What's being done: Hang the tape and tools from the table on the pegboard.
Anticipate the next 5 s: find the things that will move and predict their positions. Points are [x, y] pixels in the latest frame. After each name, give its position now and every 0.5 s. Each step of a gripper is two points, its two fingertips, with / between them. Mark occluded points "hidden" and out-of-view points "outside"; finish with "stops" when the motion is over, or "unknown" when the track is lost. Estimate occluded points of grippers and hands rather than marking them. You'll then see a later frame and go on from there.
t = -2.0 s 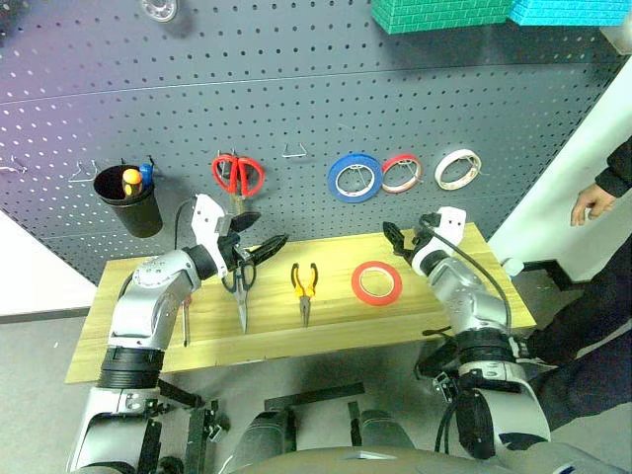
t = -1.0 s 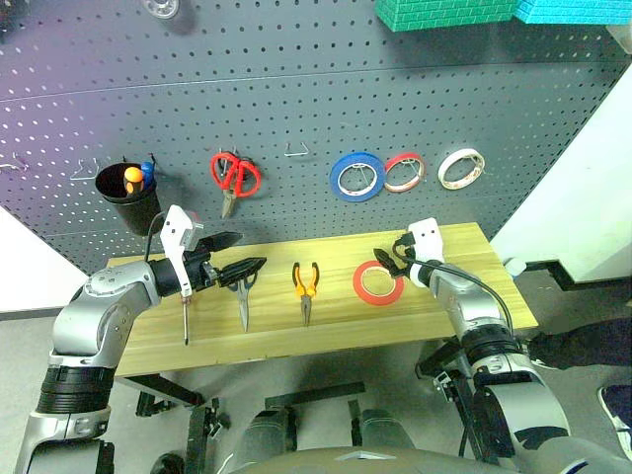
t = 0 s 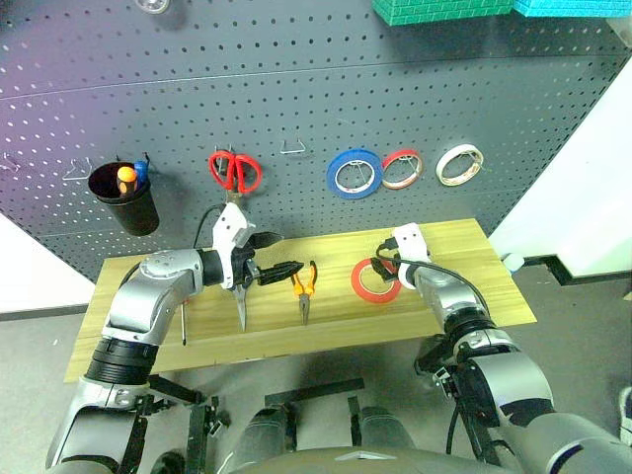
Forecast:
wide red tape roll: [376, 282] [379, 267] [380, 258] [379, 256] [376, 258] [379, 259] [388, 261] [404, 243] [422, 224] [440, 207] [447, 209]
orange-handled pliers: [305, 291] [304, 276] [303, 267] [303, 266] [304, 266] [305, 266] stops
left gripper: [283, 237]/[304, 264] [276, 237]/[299, 266] [276, 233]/[300, 262] [278, 228]/[302, 258] [278, 227]/[303, 256] [276, 222]/[301, 252] [274, 213]/[298, 243] [278, 202]/[302, 231] [292, 188]/[316, 219] stops
right gripper: [371, 259]/[389, 241] [378, 261]/[393, 242] [383, 253]/[398, 235] [383, 252]/[397, 235] [388, 252]/[393, 239] [391, 252]/[394, 245] [401, 255]/[406, 249] [418, 240]/[423, 236] [437, 222]/[442, 219] [455, 205]/[460, 202] [462, 203]/[467, 200]

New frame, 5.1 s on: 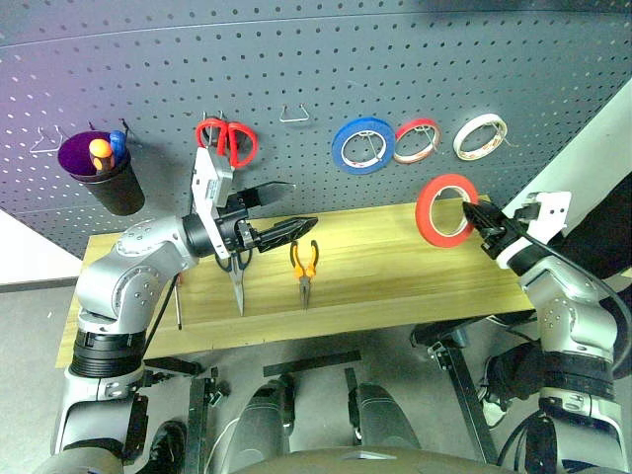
wide red tape roll: [447, 210] [461, 192] [460, 177] [446, 170] [433, 163] [428, 159] [420, 155] [412, 153] stops
left gripper: [295, 186]/[319, 219] [300, 185]/[323, 220] [301, 188]/[323, 221] [302, 189]/[324, 222] [301, 193]/[324, 226] [302, 196]/[325, 229] [302, 196]/[325, 230] [301, 195]/[325, 229] [300, 194]/[324, 227] [287, 193]/[312, 225] [269, 197]/[294, 226]
right gripper: [462, 203]/[468, 200] [478, 186]/[484, 184] [477, 172]/[483, 170] [462, 165]/[468, 163] [448, 158]/[454, 156] [443, 154]/[450, 151] [433, 154]/[452, 151] [424, 163]/[460, 160] [426, 178]/[465, 175] [413, 199]/[447, 194] [389, 213]/[420, 209]

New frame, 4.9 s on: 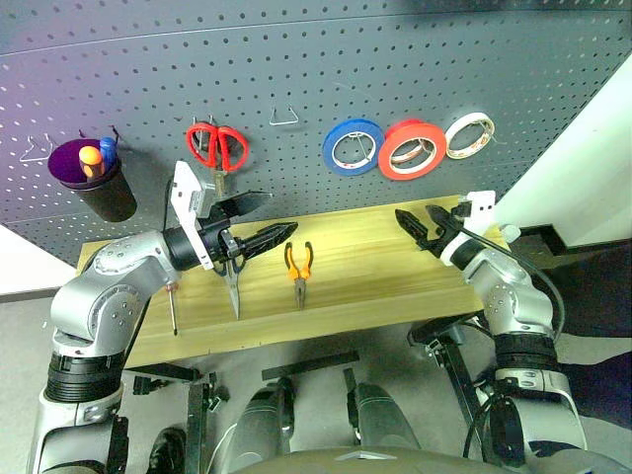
wide red tape roll: [412, 151] [423, 147] [434, 143] [442, 137] [447, 130] [447, 130] [444, 129] [444, 129] [449, 124] [455, 123] [461, 122]
orange-handled pliers: [299, 273] [303, 270] [307, 267] [307, 262] [307, 259] [307, 259] [307, 259] [307, 259] [307, 256] stops
left gripper: [274, 195]/[298, 224] [248, 204]/[276, 233] [223, 214]/[255, 241] [211, 221]/[245, 247] [205, 222]/[239, 248] [204, 216]/[238, 243] [206, 215]/[239, 243] [209, 218]/[244, 245] [211, 217]/[247, 244] [211, 221]/[247, 248] [210, 226]/[247, 252]
right gripper: [395, 209]/[427, 205] [363, 228]/[395, 222] [332, 247]/[362, 239] [311, 257]/[340, 247] [291, 259]/[320, 246] [288, 255]/[310, 236] [297, 254]/[310, 229] [301, 253]/[315, 228] [293, 252]/[314, 226] [295, 253]/[310, 225] [296, 255]/[306, 224]

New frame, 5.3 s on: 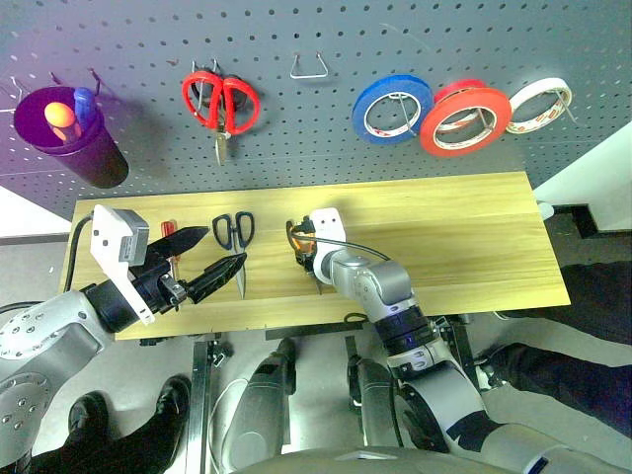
wide red tape roll: [465, 121] [466, 121] [468, 121] [468, 121] [468, 121] [475, 123] stops
orange-handled pliers: [309, 253] [300, 253] [296, 254] [295, 253] [294, 253] [292, 255] [293, 254] [293, 254] [294, 254] [294, 253] [300, 252]
right gripper: [297, 256]/[303, 223] [296, 251]/[298, 218] [291, 249]/[295, 218] [287, 244]/[294, 218] [275, 249]/[288, 221] [267, 261]/[279, 229] [271, 259]/[281, 228] [274, 260]/[283, 229] [278, 261]/[283, 234] [285, 261]/[290, 240] [293, 257]/[301, 243]

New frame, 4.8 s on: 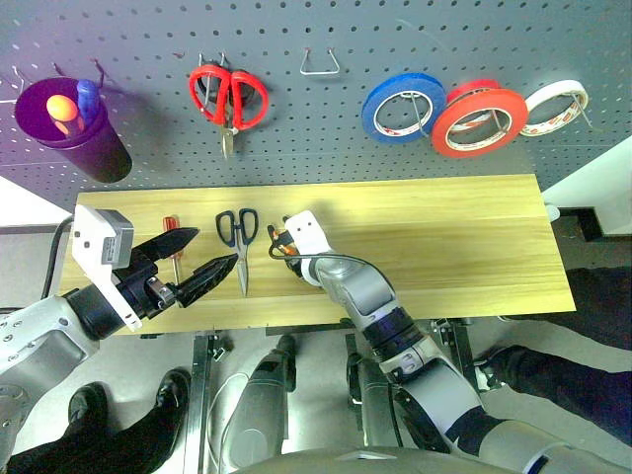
wide red tape roll: [479, 123] [479, 123] [479, 123] [479, 123] [479, 123] [477, 123] [465, 120] [450, 128] [435, 135] [429, 136] [428, 136]
orange-handled pliers: [294, 253] [317, 248] [345, 242] [364, 239] [365, 240] [367, 231] [370, 217] [370, 195] [369, 172] [357, 166] [343, 140]
left gripper: [199, 229]/[239, 255] [202, 225]/[241, 251] [206, 220]/[244, 247] [209, 213]/[245, 240] [208, 208]/[243, 235] [208, 204]/[244, 230] [213, 181]/[251, 205] [221, 174]/[256, 200] [229, 167]/[262, 194] [233, 166]/[265, 192] [230, 171]/[264, 197]
right gripper: [288, 260]/[295, 244] [308, 253]/[319, 239] [335, 247]/[349, 233] [354, 247]/[368, 232] [355, 248]/[370, 233] [354, 236]/[372, 225] [357, 219]/[380, 213] [357, 198]/[381, 191] [356, 176]/[381, 169] [343, 170]/[370, 162] [328, 144]/[357, 136]

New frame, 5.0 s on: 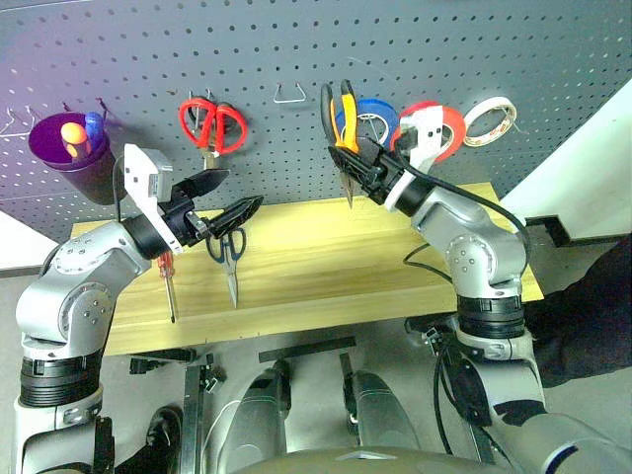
wide red tape roll: [428, 136] [428, 136] [435, 139] [436, 139] [436, 139] [438, 140] [441, 144] stops
orange-handled pliers: [344, 142] [335, 102] [327, 73] [314, 50] [309, 38] [305, 26] [305, 24] [307, 28] [311, 41] [315, 54] [318, 63]
left gripper: [230, 171]/[264, 197] [230, 171]/[265, 197] [227, 174]/[262, 199] [227, 175]/[263, 201] [224, 170]/[262, 196] [219, 160]/[261, 187] [211, 153]/[258, 183] [203, 162]/[251, 191] [199, 153]/[248, 182] [194, 143]/[244, 173] [195, 140]/[245, 171]
right gripper: [329, 147]/[357, 138] [320, 107]/[350, 98] [313, 77]/[345, 69] [297, 49]/[332, 42] [290, 36]/[327, 31] [285, 22]/[323, 18] [285, 21]/[324, 16] [286, 27]/[325, 19] [291, 41]/[328, 33] [296, 56]/[330, 47] [300, 67]/[333, 57]

